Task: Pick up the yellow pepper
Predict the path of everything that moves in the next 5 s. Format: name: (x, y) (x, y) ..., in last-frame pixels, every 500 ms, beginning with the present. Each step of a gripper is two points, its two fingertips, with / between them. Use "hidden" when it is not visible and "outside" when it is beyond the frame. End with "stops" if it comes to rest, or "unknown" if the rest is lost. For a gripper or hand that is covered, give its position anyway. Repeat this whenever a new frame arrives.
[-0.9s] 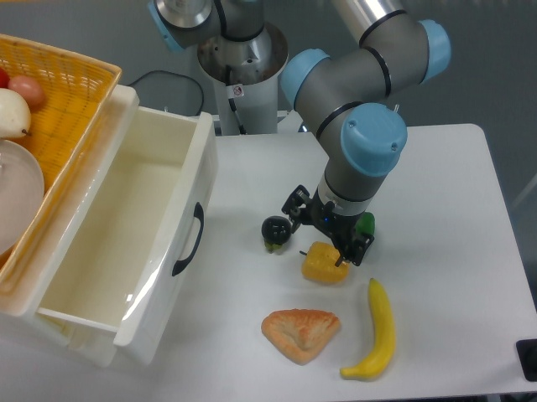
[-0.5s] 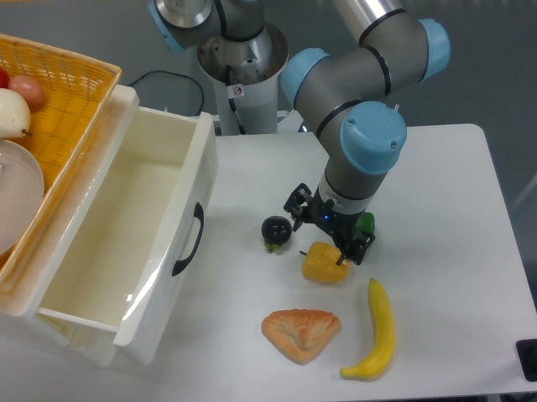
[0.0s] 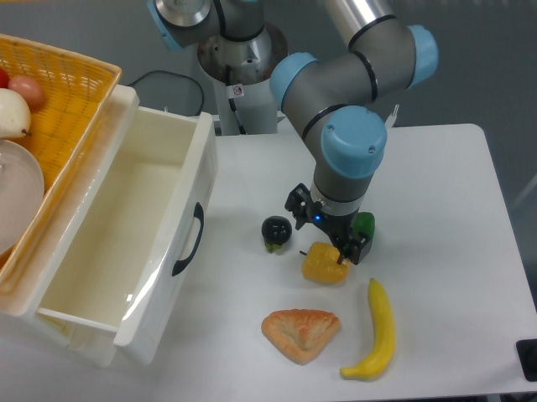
gripper: (341, 257)/(301, 227) (339, 261)/(299, 233) (343, 262)/(302, 237) (340, 268)/(306, 236) (340, 281)/(316, 242) (330, 291)/(321, 249) (333, 280)/(326, 238) (329, 279)/(322, 238) (325, 281)/(319, 241) (324, 269)/(323, 264) (326, 273)/(324, 268)

